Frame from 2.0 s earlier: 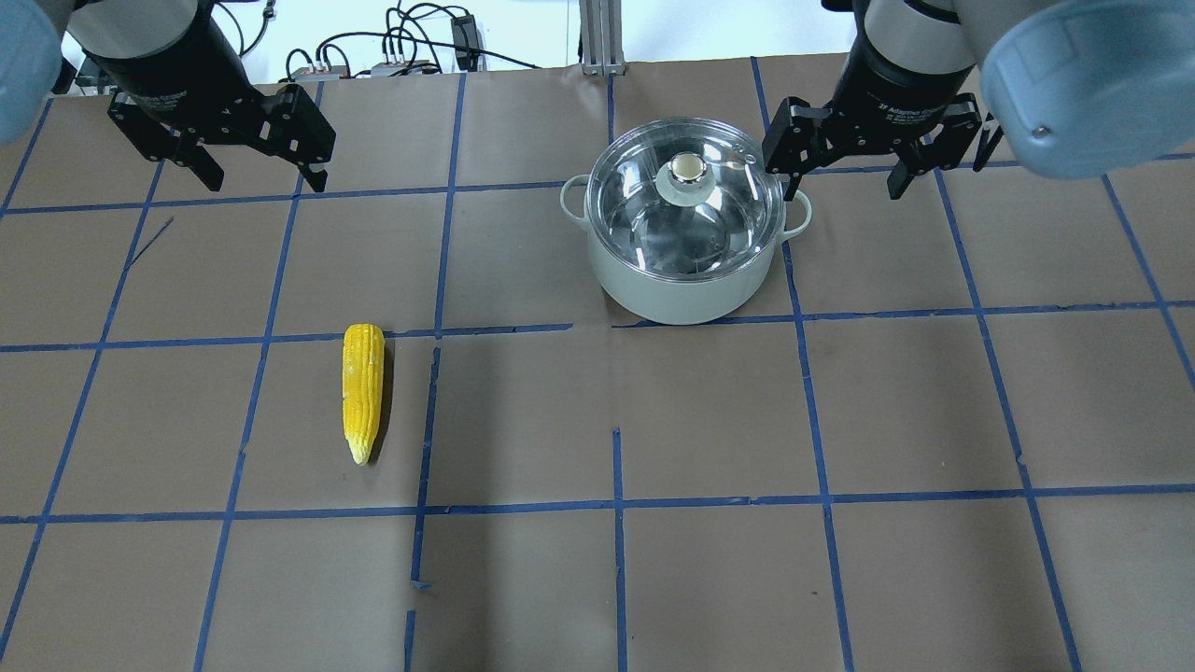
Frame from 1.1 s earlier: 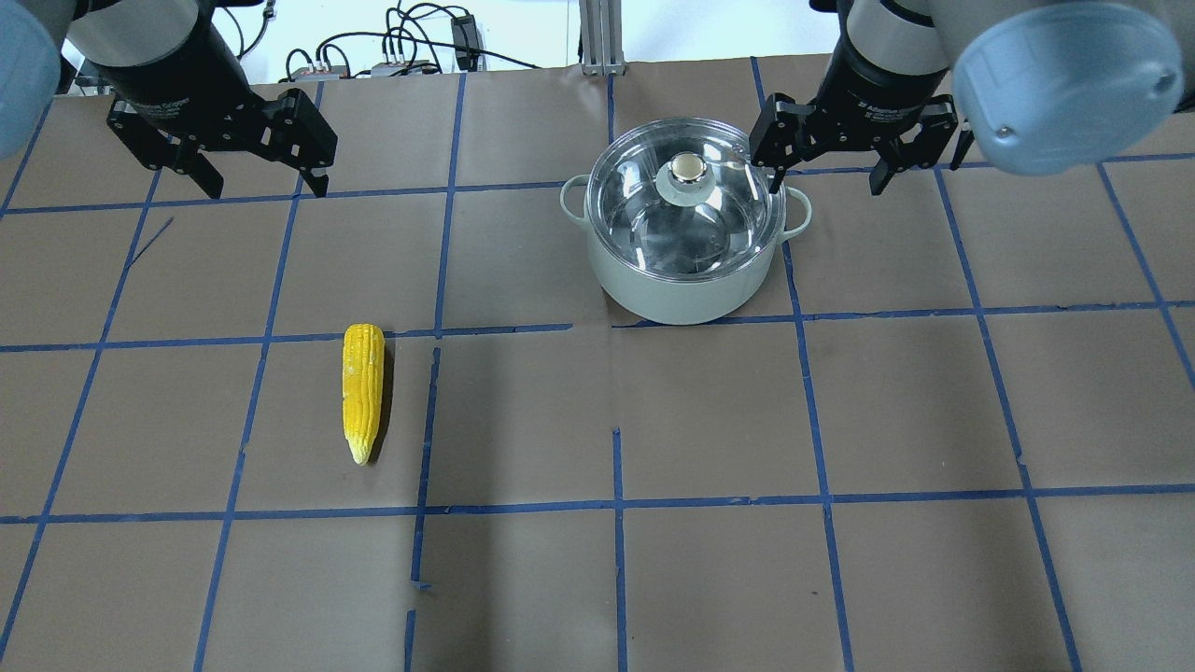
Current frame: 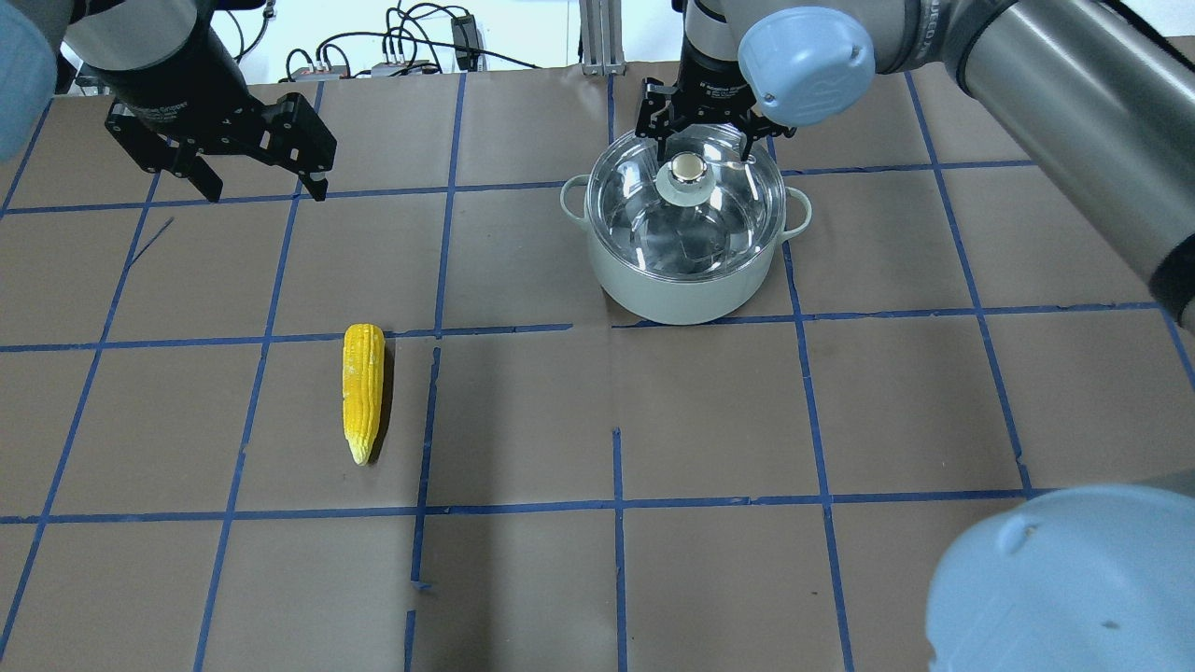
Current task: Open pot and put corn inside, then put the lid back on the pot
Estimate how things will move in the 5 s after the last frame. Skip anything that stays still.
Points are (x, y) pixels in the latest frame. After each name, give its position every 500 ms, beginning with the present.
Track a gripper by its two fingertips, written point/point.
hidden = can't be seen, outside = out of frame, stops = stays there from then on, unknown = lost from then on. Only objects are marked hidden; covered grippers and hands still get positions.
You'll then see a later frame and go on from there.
glass pot lid: (683, 196) (683, 196) (683, 196) (683, 196) (684, 196) (688, 195) (694, 186) (741, 162) (817, 158) (884, 182) (951, 206)
robot's left gripper: (223, 194)/(320, 193) (223, 194)/(320, 193) (223, 195)/(320, 194) (223, 195)/(320, 194) (223, 196)/(320, 195) (223, 195)/(320, 195) (212, 191)/(310, 190) (213, 214)/(309, 213) (254, 291)/(332, 289) (312, 349)/(377, 350) (334, 373)/(393, 375)
robot's right gripper: (664, 156)/(739, 156) (661, 167)/(731, 167) (664, 169)/(728, 168) (664, 174)/(719, 172) (669, 175)/(715, 174) (672, 176)/(711, 175) (673, 163)/(713, 162) (702, 129)/(746, 126) (849, 154)/(896, 149) (958, 210)/(1006, 206) (974, 194)/(1022, 190)

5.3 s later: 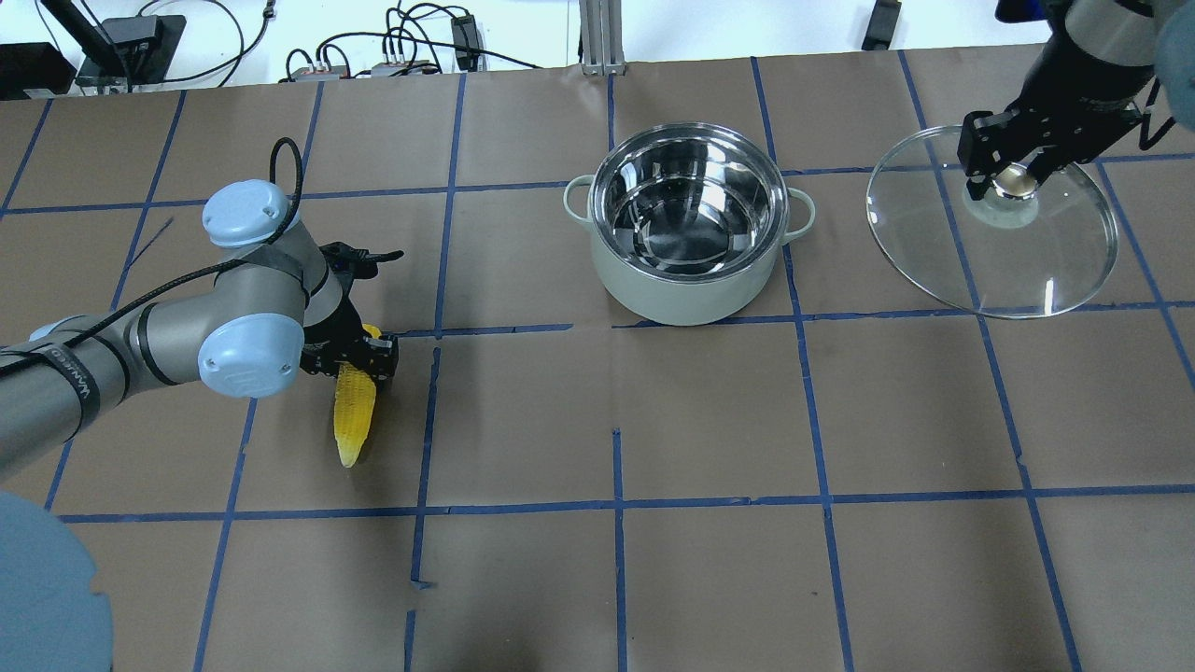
glass pot lid: (991, 220) (982, 220) (974, 219) (970, 218) (968, 218) (963, 220) (959, 220) (894, 208) (825, 204) (755, 200) (686, 196)
yellow corn cob: (357, 394) (392, 328) (463, 251) (583, 186) (644, 181) (665, 193) (685, 215) (697, 218) stops
robot's left gripper: (351, 379)/(382, 380) (380, 340)/(384, 340) (465, 247)/(468, 247) (587, 170)/(590, 170) (649, 164)/(651, 164) (655, 176)/(679, 175) (632, 160)/(697, 157) (584, 131)/(655, 124) (430, 132)/(509, 127) (298, 165)/(389, 164) (256, 167)/(355, 166)
robot's right gripper: (972, 193)/(1019, 189) (964, 194)/(1010, 190) (956, 195)/(1001, 191) (951, 193)/(996, 189) (950, 194)/(994, 189) (945, 195)/(989, 192) (943, 194)/(987, 191) (881, 184)/(926, 182) (783, 163)/(827, 159) (694, 165)/(735, 157) (664, 173)/(702, 165)

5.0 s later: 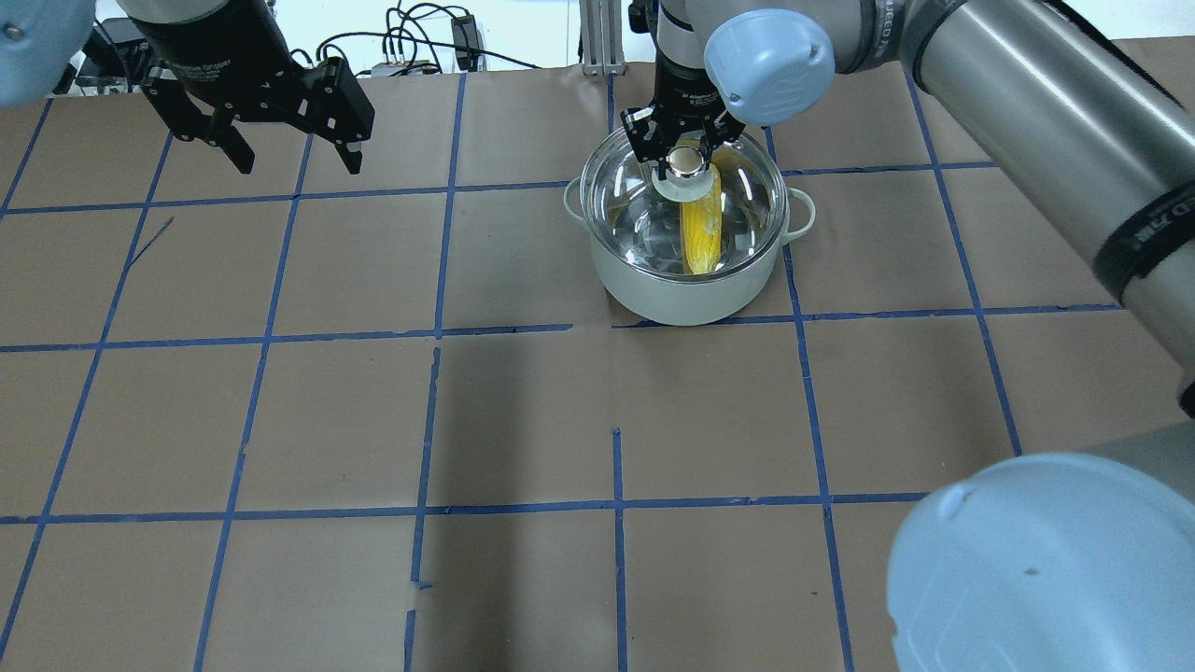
robot's left gripper: (256, 167)/(355, 166) (243, 166)/(342, 168) (242, 170)/(341, 173) (242, 171)/(341, 174) (242, 172)/(341, 175) (242, 172)/(341, 175) (242, 172)/(341, 175) (243, 173)/(341, 177) (243, 174)/(342, 177) (243, 180)/(342, 182) (231, 190)/(331, 190)
robot's right gripper: (663, 173)/(701, 165) (658, 178)/(696, 170) (662, 177)/(699, 169) (665, 177)/(703, 168) (667, 178)/(705, 169) (670, 177)/(707, 169) (675, 172)/(713, 164) (656, 155)/(722, 142) (677, 131)/(752, 117) (773, 147)/(857, 136) (830, 146)/(919, 138)

